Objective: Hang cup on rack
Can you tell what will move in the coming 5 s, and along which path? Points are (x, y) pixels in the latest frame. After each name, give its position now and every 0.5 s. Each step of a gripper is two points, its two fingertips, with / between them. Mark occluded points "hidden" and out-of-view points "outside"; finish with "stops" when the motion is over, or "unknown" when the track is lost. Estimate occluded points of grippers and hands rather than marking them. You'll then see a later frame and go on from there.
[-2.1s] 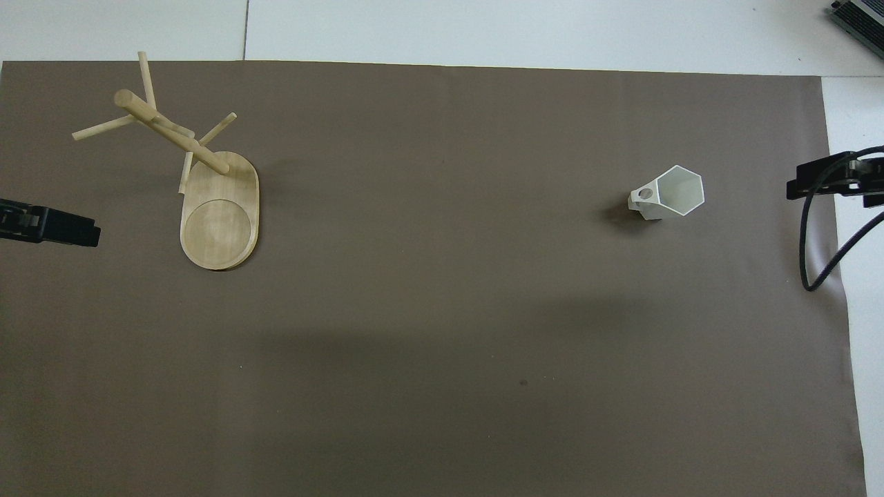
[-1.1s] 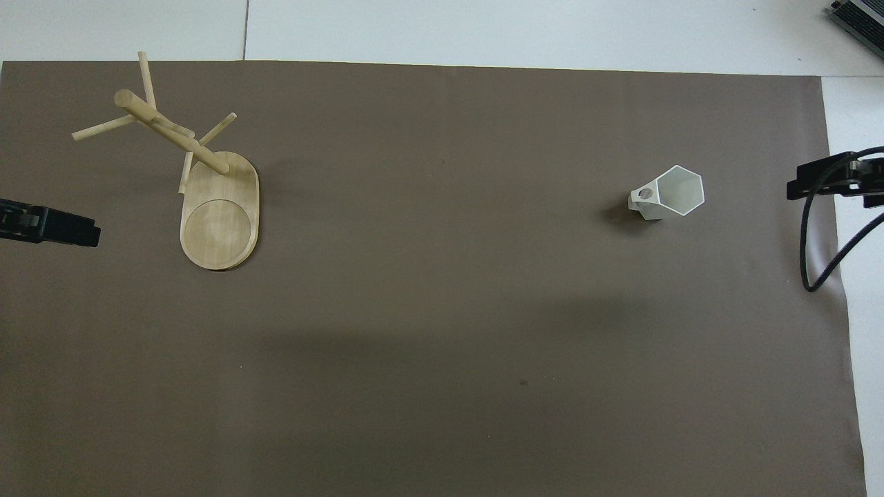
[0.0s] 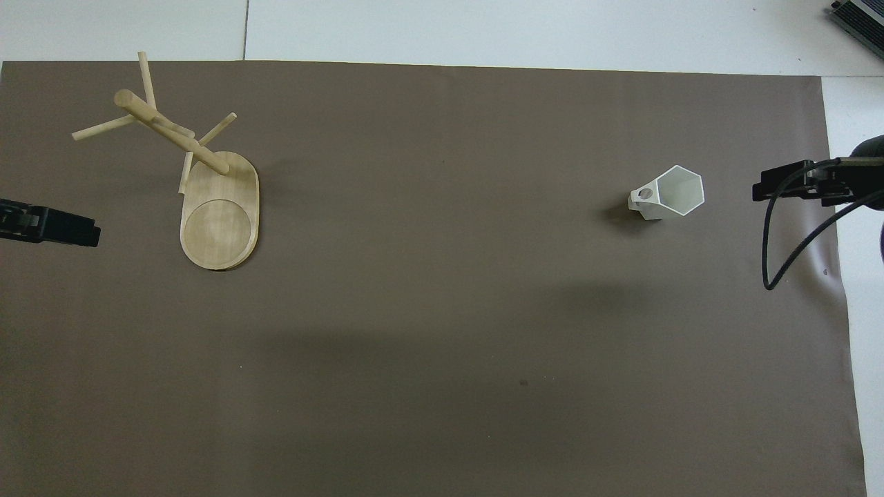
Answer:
white hexagonal cup: (668, 193) (668, 193) (668, 193) (668, 193) (668, 193) (668, 193) (668, 193) (663, 192) (607, 177) (481, 172) (383, 175)
robot's left gripper: (88, 235)/(6, 225) (88, 235)/(6, 225) (88, 235)/(6, 225) (88, 235)/(6, 225) (88, 235)/(6, 225) (88, 235)/(6, 225) (88, 235)/(6, 225) (88, 236)/(6, 226) (105, 245)/(23, 254) (153, 267)/(85, 312) (209, 298)/(171, 369)
robot's right gripper: (822, 197)/(757, 192) (799, 200)/(739, 196) (752, 196)/(701, 193) (740, 188)/(690, 186) (728, 191)/(681, 189) (716, 192)/(679, 191) (694, 192)/(689, 191) (689, 191)/(687, 191) (634, 179)/(633, 178) (502, 180)/(501, 179) (418, 180)/(416, 179)

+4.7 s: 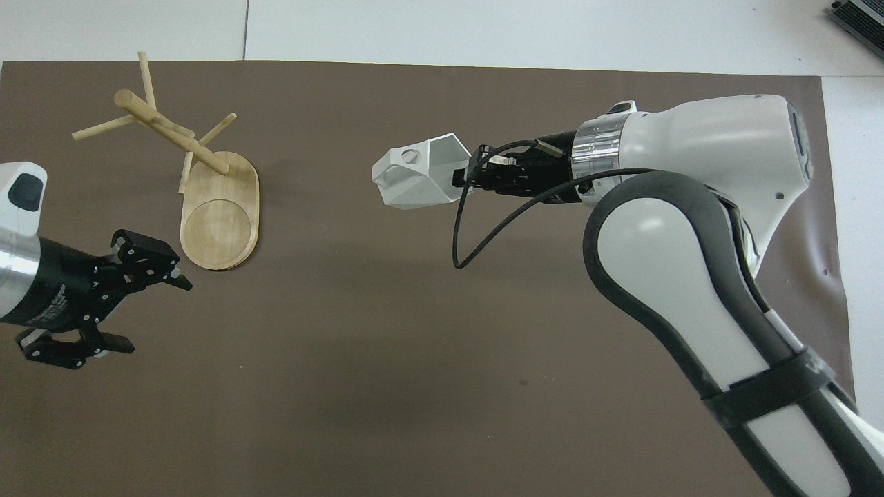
white hexagonal cup: (423, 171) (352, 177) (289, 197) (255, 216) (246, 224) (245, 225) (245, 226) (247, 230) (251, 231) (252, 236) (240, 221)
robot's left gripper: (182, 285)/(127, 343) (215, 277)/(197, 352) (190, 235)/(203, 308) (170, 210)/(188, 279) (186, 201)/(202, 273) (218, 205)/(230, 280) (225, 205)/(235, 278) (232, 209)/(240, 267) (233, 210)/(241, 268) (232, 214)/(240, 271) (214, 221)/(232, 264)
robot's right gripper: (456, 179)/(454, 178) (390, 187)/(388, 186) (324, 206)/(322, 205) (299, 227)/(297, 227) (291, 234)/(289, 234) (291, 234)/(289, 234) (291, 235)/(289, 234) (296, 236)/(286, 232) (334, 217)/(303, 202) (518, 160)/(473, 140) (656, 163)/(601, 162)

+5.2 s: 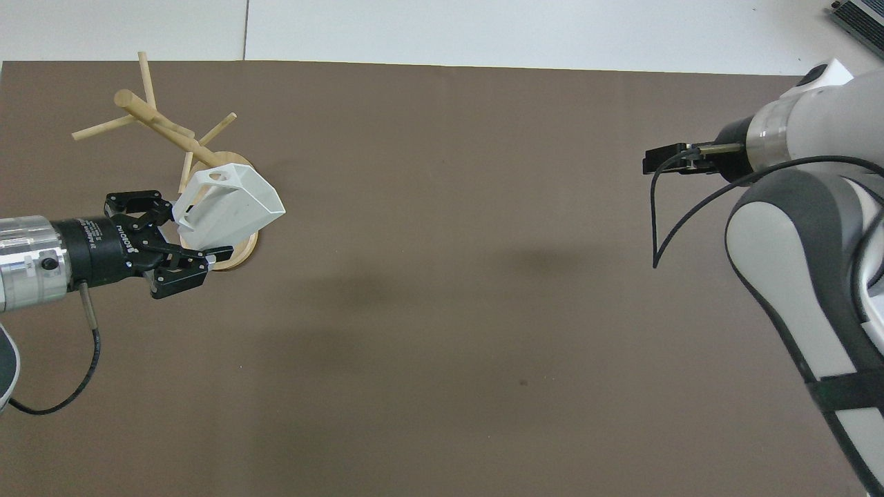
white hexagonal cup: (229, 206) (232, 184) (234, 174) (224, 158) (220, 151) (215, 147) (202, 141) stops
robot's left gripper: (202, 211)/(227, 248) (207, 193)/(237, 224) (203, 184)/(236, 212) (195, 171)/(229, 197) (192, 164)/(228, 187) (189, 163)/(224, 184) (176, 159)/(213, 175) (170, 157)/(208, 169) (169, 155)/(209, 167) (164, 155)/(213, 171) (161, 169)/(207, 191)
robot's right gripper: (704, 165)/(646, 165) (772, 186)/(711, 183) (832, 217)/(765, 212) (858, 233)/(785, 221) (868, 231)/(795, 223) (861, 231)/(788, 224) stops

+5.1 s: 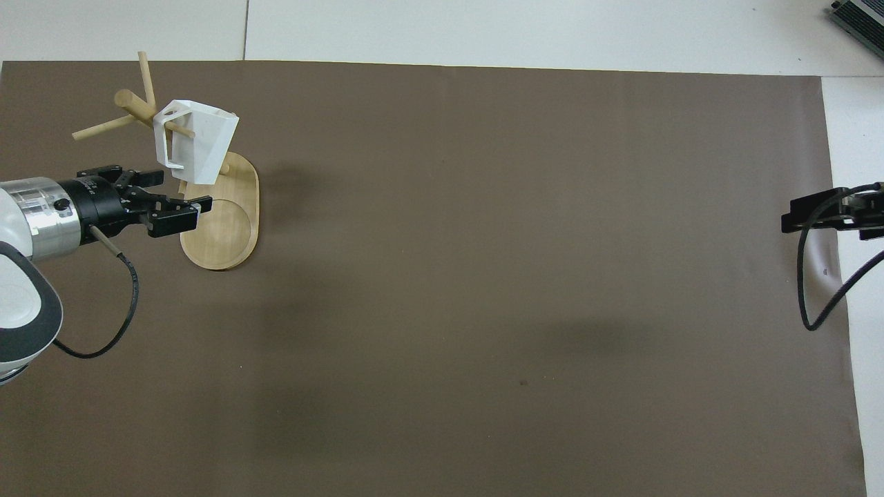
robot's left gripper: (159, 174)/(205, 198) (128, 196)/(173, 235) (95, 170)/(131, 231) (88, 162)/(84, 234) (75, 190)/(16, 238) (64, 224)/outside (76, 234)/outside (83, 236)/outside (95, 237)/(11, 236) (88, 237)/(4, 237) (86, 237)/(2, 237)

